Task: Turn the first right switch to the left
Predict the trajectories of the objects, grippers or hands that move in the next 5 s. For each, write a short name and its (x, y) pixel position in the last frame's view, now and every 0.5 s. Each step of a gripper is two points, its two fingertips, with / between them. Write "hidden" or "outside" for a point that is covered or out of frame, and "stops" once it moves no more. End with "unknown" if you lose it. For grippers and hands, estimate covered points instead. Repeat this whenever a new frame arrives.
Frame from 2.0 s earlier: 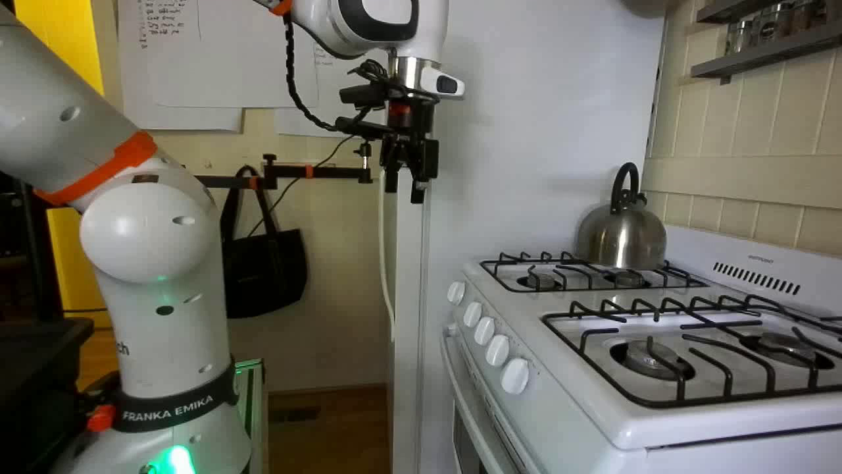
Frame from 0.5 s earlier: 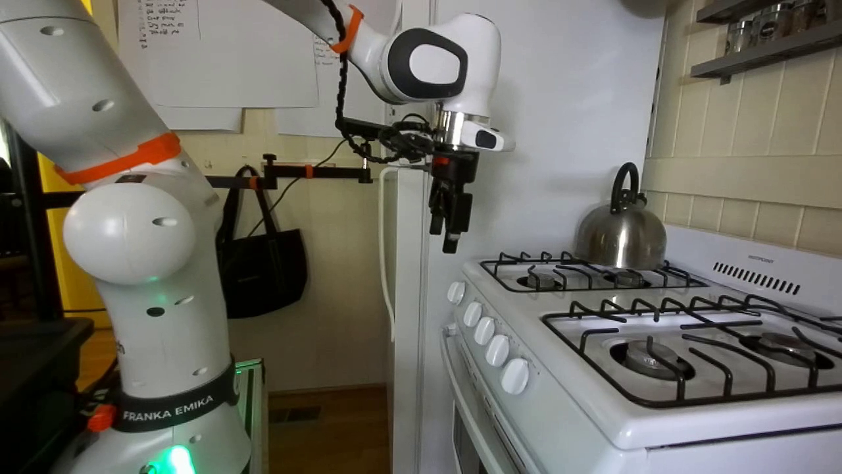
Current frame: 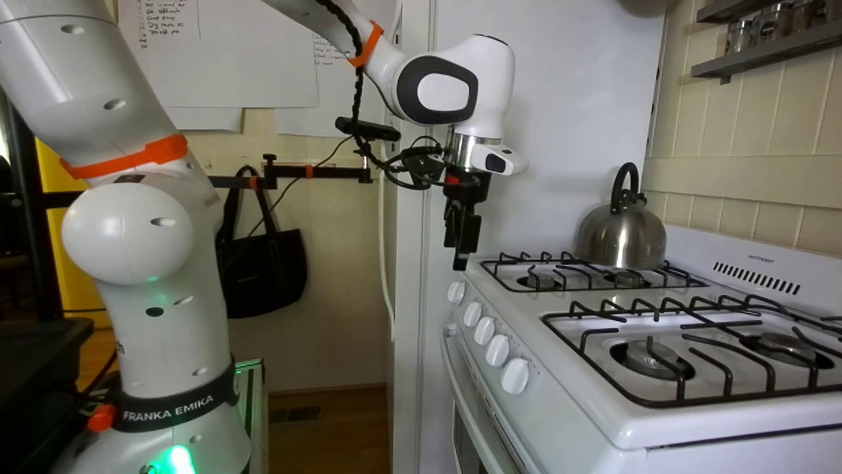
gripper: (459, 270)/(449, 249) (459, 270)/(449, 249) (470, 278)/(465, 256) (475, 315)/(476, 289) (498, 344)/(498, 313) (501, 344)/(500, 312) (502, 351)/(498, 319) (509, 365)/(501, 332) (525, 375)/(513, 341) (523, 383)/(507, 352) (519, 381)/(509, 362)

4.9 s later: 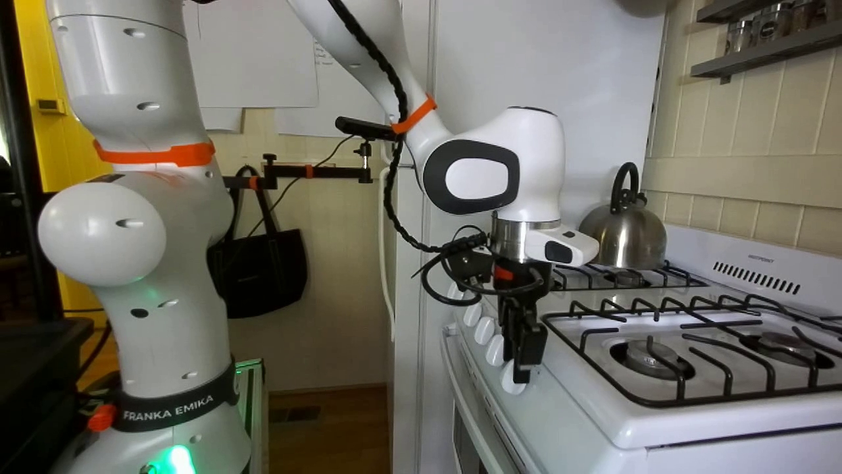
gripper: (519, 381)/(509, 362) (519, 381)/(508, 361) (508, 388)/(493, 358) (506, 379)/(502, 369) (509, 377)/(503, 364) (509, 372)/(507, 367) stops

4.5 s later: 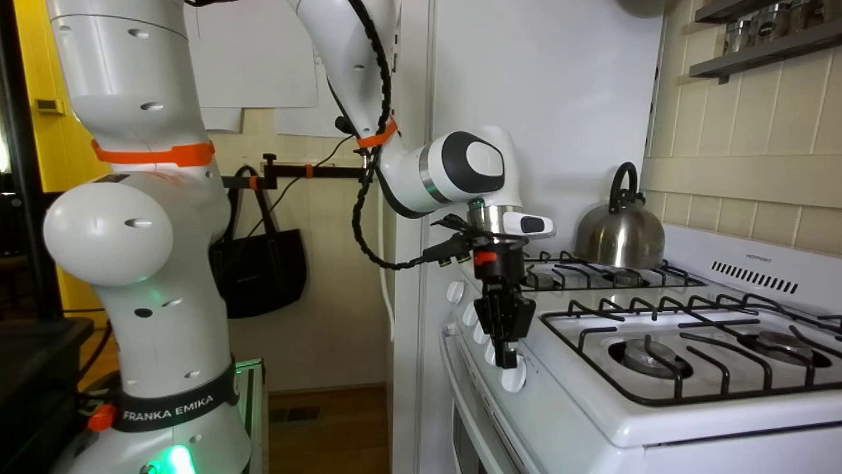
gripper: (509, 367)/(504, 366) (509, 366)/(504, 366) (510, 365)/(504, 366) (510, 364)/(504, 365) (510, 364)/(503, 365) (510, 363)/(503, 365) (510, 363)/(503, 365) (514, 359)/(503, 362) (525, 315)/(484, 333) (510, 315)/(463, 332) (489, 332)/(453, 335)

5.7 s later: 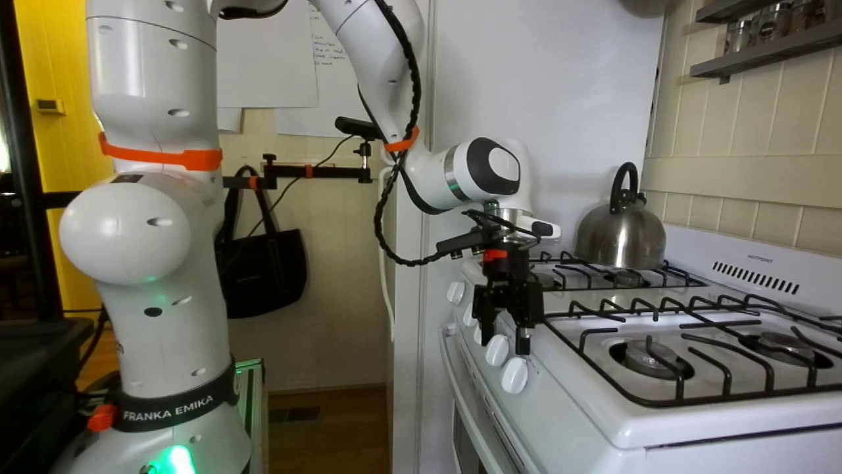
gripper: (523, 354)/(489, 348) (524, 350)/(492, 343) (520, 349)/(494, 341) (518, 354)/(494, 341) (512, 357)/(494, 340) (508, 358)/(495, 337) (536, 375)/(527, 347) (529, 377)/(517, 348) (509, 371)/(501, 343) (512, 375)/(504, 346) (514, 384)/(506, 354)

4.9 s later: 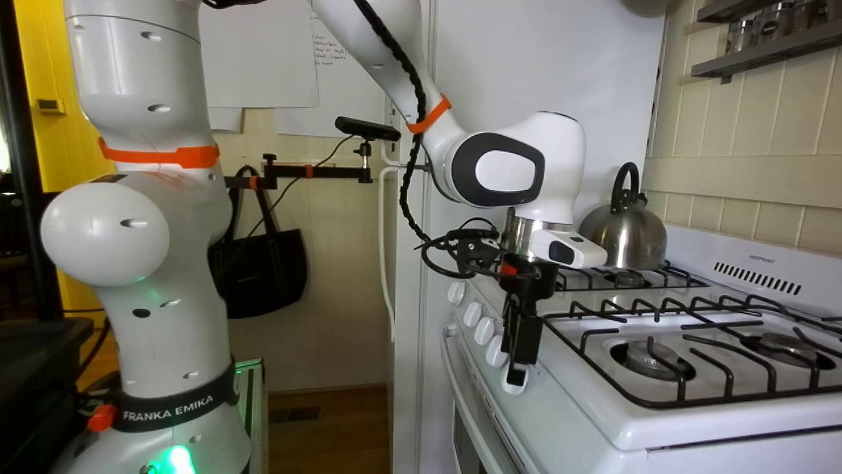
gripper: (514, 383)/(506, 355) (515, 390)/(509, 361) (513, 377)/(509, 363) (516, 385)/(509, 356) (518, 387)/(507, 354) (513, 391)/(501, 360) (505, 385)/(501, 374) stops

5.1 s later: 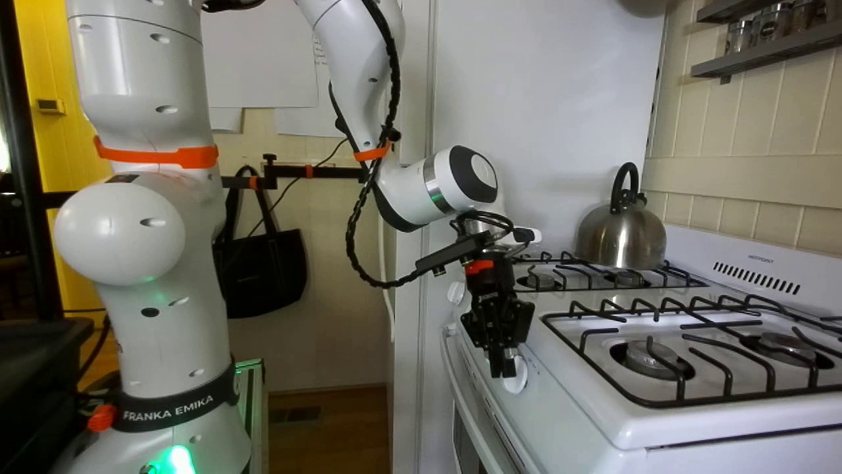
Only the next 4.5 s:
gripper: (509, 376)/(500, 376) (510, 375)/(500, 376) (509, 373)/(500, 376) (512, 369)/(500, 376) (519, 367)/(489, 381) (511, 366)/(504, 369) (509, 366)/(499, 370) (507, 364)/(474, 375) (497, 361)/(462, 372) (481, 360)/(457, 371)

